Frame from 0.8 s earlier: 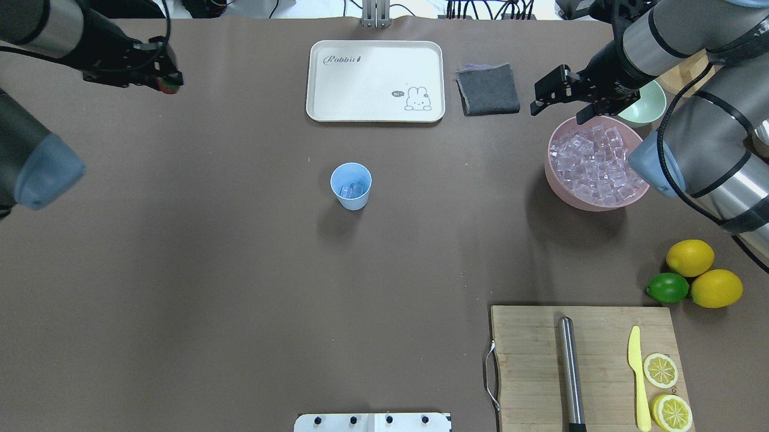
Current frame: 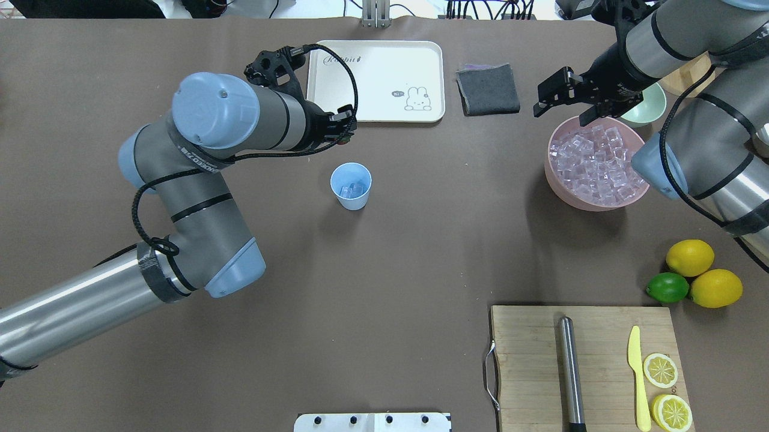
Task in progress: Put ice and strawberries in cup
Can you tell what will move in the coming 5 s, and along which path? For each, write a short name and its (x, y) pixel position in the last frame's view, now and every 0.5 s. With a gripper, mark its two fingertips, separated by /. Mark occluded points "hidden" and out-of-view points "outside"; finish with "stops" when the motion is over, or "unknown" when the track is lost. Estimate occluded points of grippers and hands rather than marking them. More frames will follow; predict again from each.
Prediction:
robot's left gripper: (334, 135)/(350, 129) (349, 149)/(365, 143) (340, 160)/(355, 155) (339, 170)/(357, 164) (328, 172)/(368, 160) (256, 117)/(301, 112) (87, 65)/(134, 81) outside/(0, 69) outside outside outside
robot's right gripper: (536, 113)/(578, 121) (537, 114)/(579, 122) (536, 114)/(578, 121) (537, 114)/(579, 122) (538, 110)/(580, 119) (568, 90)/(611, 99) (660, 95)/(707, 92) (765, 113)/outside outside outside outside

